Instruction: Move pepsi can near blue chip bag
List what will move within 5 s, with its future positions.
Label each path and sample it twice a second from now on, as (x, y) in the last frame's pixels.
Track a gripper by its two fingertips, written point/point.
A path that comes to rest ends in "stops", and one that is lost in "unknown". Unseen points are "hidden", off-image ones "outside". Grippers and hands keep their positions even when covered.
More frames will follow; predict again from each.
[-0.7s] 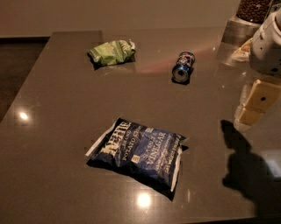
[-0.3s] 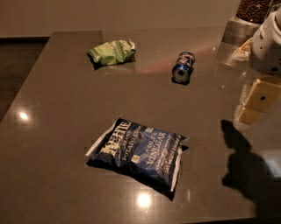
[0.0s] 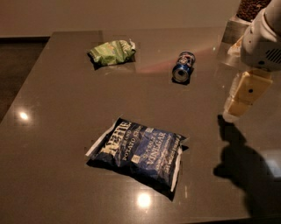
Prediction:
blue Pepsi can: (184, 67) (184, 67) (184, 67) (184, 67) (184, 67) (184, 67) (182, 65) (180, 63) (178, 62) (175, 65) (173, 73)
robot gripper: (229, 119)/(229, 53) (202, 100)/(221, 44) (180, 86)/(215, 38) (168, 71)/(213, 36) (162, 63)/(214, 42) (169, 65)/(220, 50) (172, 70)/(219, 57) (174, 73)/(211, 62) (177, 73)/(198, 66) (177, 76)/(195, 69) (179, 86)/(192, 77)

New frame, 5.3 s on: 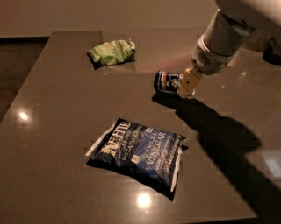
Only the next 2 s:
blue Pepsi can: (174, 84) (171, 102) (171, 110) (171, 114) (172, 117)
robot gripper: (182, 96)/(193, 86) (182, 114)/(192, 103) (182, 125)/(192, 107) (180, 132)/(192, 106) (179, 139)/(193, 104)

